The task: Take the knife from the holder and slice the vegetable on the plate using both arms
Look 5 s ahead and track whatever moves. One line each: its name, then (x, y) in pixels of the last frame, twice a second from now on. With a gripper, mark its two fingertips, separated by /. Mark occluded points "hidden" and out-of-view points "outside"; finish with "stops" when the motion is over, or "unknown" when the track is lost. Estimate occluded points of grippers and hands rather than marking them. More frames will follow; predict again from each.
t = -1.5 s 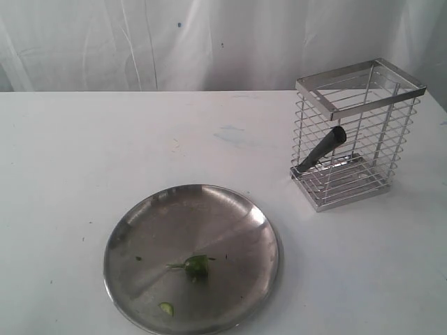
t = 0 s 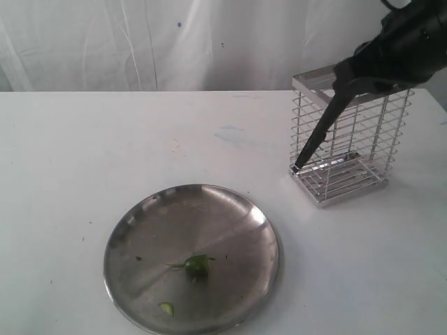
black knife: (325, 123) (322, 60) (299, 133) (300, 223) (288, 246) (270, 254) (253, 262) stops
robot's right gripper: (334, 97)/(347, 93) outside (351, 96)/(358, 110) (345, 225)/(354, 235) (330, 230)/(339, 241) (305, 278)/(327, 294) (298, 225)/(321, 236) (306, 255)/(327, 254) (305, 275)/(327, 270) (291, 287)/(309, 282) (282, 288)/(296, 285)

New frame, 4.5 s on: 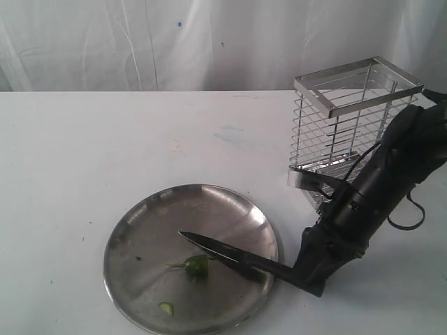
black knife: (253, 262) (253, 262) (249, 266) (263, 186) (300, 143) (299, 146) (302, 148) (305, 162) stops
robot's left gripper: outside outside outside outside outside outside outside (116, 222)/(116, 225) (178, 216)/(181, 256) (192, 236)/(199, 272) (191, 260)/(190, 299)
robot's right gripper: (291, 287)/(309, 282) (282, 288)/(296, 285) (280, 304)/(285, 301) (290, 227)/(297, 223) (325, 184)/(338, 178) (315, 208)/(328, 203) (316, 209)/(329, 204) (323, 225)/(336, 220) stops

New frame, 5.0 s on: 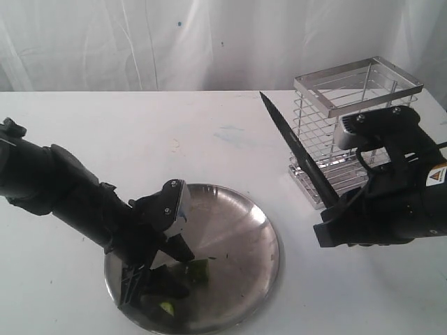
black knife: (306, 163) (306, 163) (306, 163) (263, 180) (222, 212) (211, 221) (208, 222) (206, 222) (206, 223) (206, 224) (205, 228)
green vegetable with stem: (195, 269) (183, 232) (181, 222) (176, 212) (173, 207) stops
robot's left gripper: (191, 260)/(190, 299) (185, 233)/(189, 247) (175, 223)/(187, 242) (173, 145)/(188, 166) (147, 143)/(149, 144) (165, 157)/(167, 158) (175, 165)/(176, 165) (175, 164)/(177, 164) (189, 169)/(191, 169) (190, 184)/(191, 184) (183, 190)/(185, 190)
robot's right gripper: (324, 223)/(337, 219) (324, 223)/(337, 219) (324, 223)/(336, 219) (289, 226)/(301, 221) (226, 258)/(239, 251) (231, 266)/(243, 258) (229, 263)/(241, 255) (223, 258)/(234, 249) (226, 265)/(237, 257) stops

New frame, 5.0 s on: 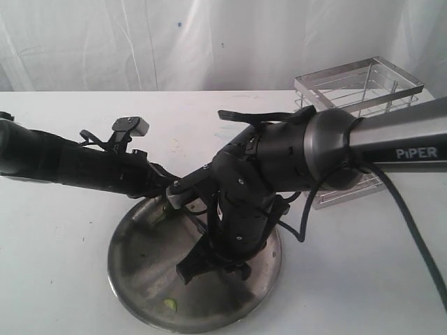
black knife: (205, 228) (207, 234) (207, 234) (207, 234) (207, 234) (214, 236) (221, 237) (221, 238) (221, 239) (224, 241) (229, 245)
green vegetable with stem: (172, 208) (174, 208) (176, 209) (176, 209) (176, 209) (182, 212) (189, 214) (189, 214) (189, 214) (188, 216) (186, 218)
robot's left gripper: (183, 190)/(185, 190) (183, 193)/(185, 193) (178, 169)/(179, 169) (169, 182)/(170, 182) (178, 182)/(180, 182) (178, 182)/(179, 183) (187, 186)/(188, 186) (195, 195)/(197, 195) (194, 191)/(196, 192) (189, 193)/(191, 194) (193, 206)/(194, 206)
robot's right gripper: (226, 269)/(237, 261) (229, 279)/(240, 271) (230, 278)/(240, 271) (230, 278)/(240, 271) (231, 279)/(241, 271) (241, 287)/(251, 279) (246, 283)/(257, 275) (246, 284)/(257, 276) (246, 285)/(257, 277) (246, 285)/(257, 277) (249, 290)/(260, 281)

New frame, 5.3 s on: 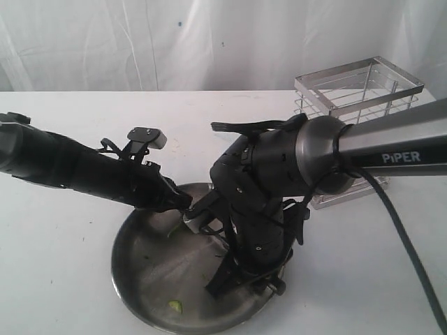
black knife: (232, 247) (234, 221) (237, 196) (246, 213) (229, 240) (220, 251) stops
robot's left gripper: (193, 204)/(194, 204) (177, 179)/(178, 179) (148, 218)/(150, 219) (106, 190)/(109, 190) (140, 181)/(143, 182) (154, 194)/(156, 195) (160, 182)/(162, 183) (164, 196)/(166, 197) (189, 181)/(191, 181) (149, 175)/(151, 175) (163, 194)/(165, 195)
robot's right gripper: (260, 286)/(270, 276) (262, 281)/(271, 272) (265, 240)/(276, 231) (276, 257)/(288, 248) (247, 304)/(259, 295) (244, 300)/(256, 292) stops

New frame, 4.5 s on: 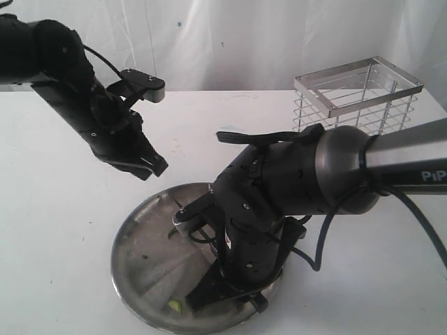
black knife: (218, 251) (218, 252) (218, 252) (218, 252) (217, 252) (217, 253) (217, 253) (220, 256) (225, 261) (227, 267) (227, 267)
green vegetable with stem: (185, 220) (185, 220) (185, 220) (185, 220) (185, 220) (185, 220) (185, 220) (188, 222) (191, 227) (192, 234) (192, 234)
robot's left gripper: (149, 175)/(151, 175) (163, 194)/(165, 195) (178, 187)/(180, 188) (184, 190)/(186, 190) (184, 196)/(186, 197) (185, 204)/(187, 205) (187, 205)/(189, 206) (186, 177)/(188, 178) (174, 206)/(176, 206) (181, 202)/(183, 202) (193, 213)/(195, 213)
robot's right gripper: (241, 300)/(253, 291) (241, 300)/(253, 291) (241, 300)/(253, 291) (241, 300)/(253, 292) (240, 301)/(252, 293) (241, 301)/(252, 293) (240, 301)/(252, 293) (243, 304)/(255, 296) (251, 307)/(263, 298) (252, 321)/(264, 311) (251, 322)/(264, 312)

